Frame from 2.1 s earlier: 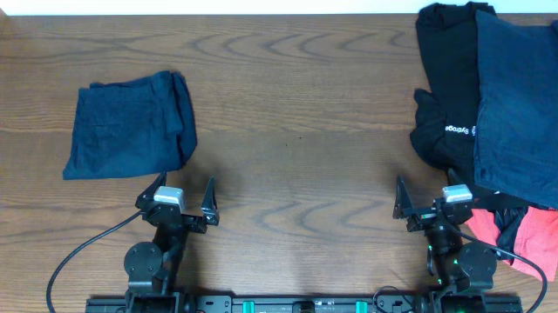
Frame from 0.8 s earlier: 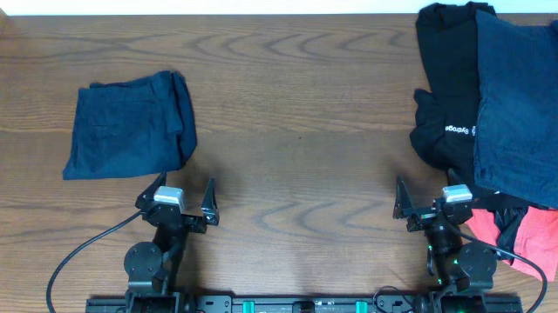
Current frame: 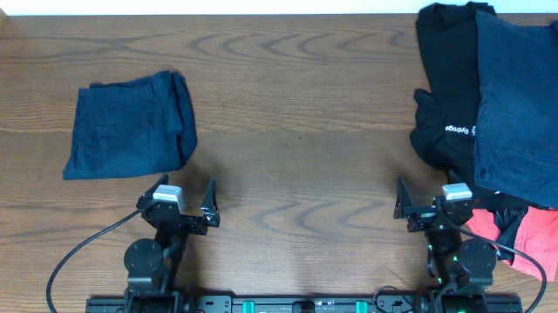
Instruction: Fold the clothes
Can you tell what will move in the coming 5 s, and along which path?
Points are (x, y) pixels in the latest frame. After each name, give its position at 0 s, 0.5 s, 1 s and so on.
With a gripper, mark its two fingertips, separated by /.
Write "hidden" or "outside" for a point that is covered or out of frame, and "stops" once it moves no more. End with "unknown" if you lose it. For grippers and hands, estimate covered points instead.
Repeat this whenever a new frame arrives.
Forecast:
navy blue shorts: (521, 110) (521, 110) (521, 110) (521, 110) (520, 108) (519, 106) (510, 101) (403, 74) (334, 101) (330, 109) (330, 109)
robot's left gripper: (168, 175)/(213, 181) (167, 173)/(211, 175) (165, 171)/(211, 170) (165, 171)/(211, 170) (165, 171)/(211, 170) (165, 171)/(211, 170) (165, 171)/(211, 170) (165, 171)/(211, 170) (164, 163)/(210, 162) (185, 144)/(226, 142) (229, 164)/(246, 161)
robot's right gripper: (401, 178)/(448, 173) (408, 164)/(456, 161) (410, 124)/(457, 122) (482, 155)/(514, 165) (482, 167)/(507, 175) (492, 173)/(492, 173) (475, 99)/(475, 99) (369, 37)/(369, 37) (379, 137)/(401, 134) (432, 108)/(467, 112) (435, 117)/(470, 122)

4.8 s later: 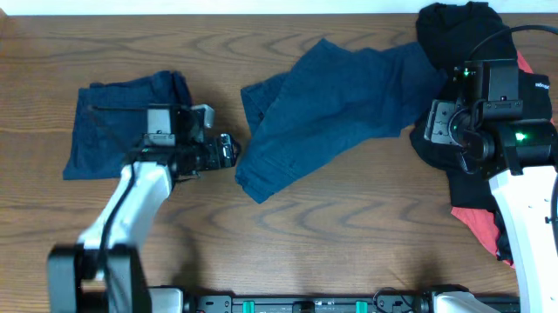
navy blue shorts: (330, 109) (331, 109) (314, 130) (312, 136) stops
robot's left gripper: (210, 151)/(240, 148) (251, 166)/(252, 166) (236, 197)/(237, 197) (245, 217)/(245, 217) stops
robot's right gripper: (435, 116)/(470, 121) (435, 114)/(467, 119) (372, 106)/(398, 106) (285, 65)/(311, 58) (268, 95)/(292, 89) (278, 87)/(292, 85) (288, 84)/(288, 84) (271, 74)/(291, 73) (286, 74)/(286, 74) (273, 74)/(291, 72) (269, 77)/(287, 73)

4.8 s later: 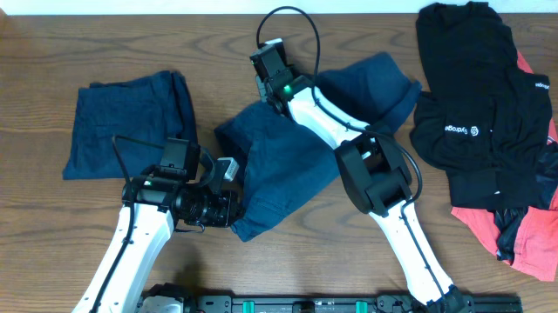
navy blue shorts: (311, 138) (312, 137) (312, 136) (313, 136) (333, 128) (323, 106) (304, 96) (293, 98) (290, 136) (294, 138) (297, 129)
robot's left gripper: (242, 214)/(243, 214) (242, 214)/(243, 214) (242, 214)/(243, 214) (242, 196)/(243, 196) (221, 148)/(222, 148) (215, 99)/(215, 99) outside (203, 143)/(204, 143) (216, 224)/(217, 224) (225, 221)/(226, 220) (206, 153)/(207, 153)
robot's right gripper: (270, 77)/(288, 73) (268, 77)/(289, 72) (285, 73)/(286, 73) (304, 76)/(304, 76) (431, 58)/(431, 58) (427, 39)/(427, 39) outside (417, 101)/(417, 101) (409, 164)/(409, 164) (410, 119)/(410, 119) (386, 67)/(386, 67)

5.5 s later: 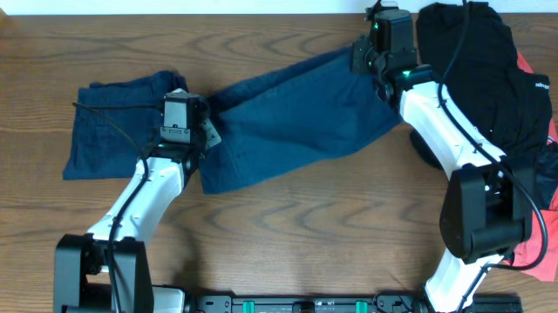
navy blue shorts: (299, 120) (298, 119) (296, 118) (296, 118) (297, 125) (300, 138) (302, 143) stops
robot's left gripper: (201, 128)/(202, 127) (167, 118)/(204, 101) (189, 140)/(222, 128) (201, 147)/(225, 138) (212, 148)/(213, 147) (213, 185)/(214, 184) (193, 139)/(223, 136) (180, 140)/(205, 134) (196, 137)/(209, 133) (198, 134)/(213, 130) (197, 132)/(216, 127)
robot's right gripper: (365, 42)/(365, 42) (341, 50)/(381, 51) (363, 77)/(401, 77) (360, 83)/(397, 81) (375, 110)/(375, 110) (388, 154)/(388, 154) (376, 111)/(404, 113) (377, 106)/(404, 108) (377, 106)/(402, 107) (380, 101)/(399, 102) (372, 94)/(390, 95)

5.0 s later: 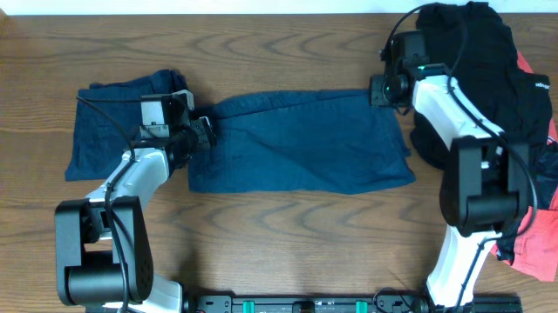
navy blue shorts: (302, 143) (302, 143) (302, 143) (303, 142) (307, 140) (307, 139) (311, 126) (312, 121) (308, 126) stops
robot's left gripper: (197, 132)/(216, 127) (197, 132)/(216, 127) (197, 132)/(216, 127) (197, 123)/(215, 120) (194, 127)/(215, 123) (206, 125)/(207, 125) (204, 105)/(204, 105) (195, 103)/(205, 101) (189, 133)/(212, 128) (194, 157)/(216, 151) (197, 151)/(218, 145)
robot's right gripper: (372, 94)/(390, 95) (369, 94)/(382, 94) (372, 101)/(372, 101) (380, 86)/(380, 86) (385, 79)/(385, 79) (379, 79)/(379, 79) (387, 60)/(387, 60) (393, 43)/(393, 43) (392, 58)/(401, 59) (346, 92)/(359, 91) (335, 96)/(348, 94)

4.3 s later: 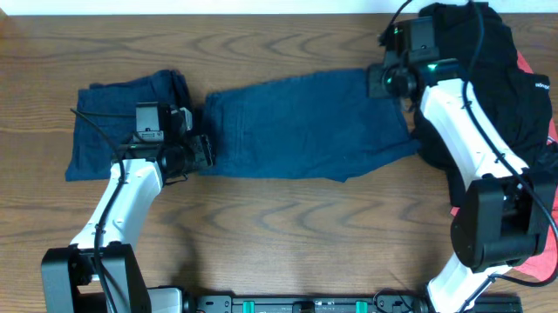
navy blue shorts: (307, 127) (307, 127) (307, 127) (296, 131) (278, 138) (263, 143) (270, 144) (276, 144) (281, 146) (282, 150) (282, 150)
robot's left gripper: (192, 158)/(215, 151) (196, 155)/(218, 149) (212, 144)/(213, 144) (207, 120)/(208, 120) (202, 110)/(203, 110) (212, 112)/(212, 112) (228, 120)/(229, 120) (268, 135)/(269, 135) (298, 146)/(299, 146) (301, 143)/(309, 143) (252, 126)/(261, 124)
robot's right gripper: (365, 83)/(378, 83) (337, 95)/(350, 93) (336, 101)/(347, 99) (327, 126)/(327, 126) (259, 167)/(259, 167) (247, 178)/(249, 177) (319, 141)/(321, 141) (332, 175)/(334, 175) (331, 175)/(334, 175) (332, 179)/(340, 178) (345, 121)/(352, 119)

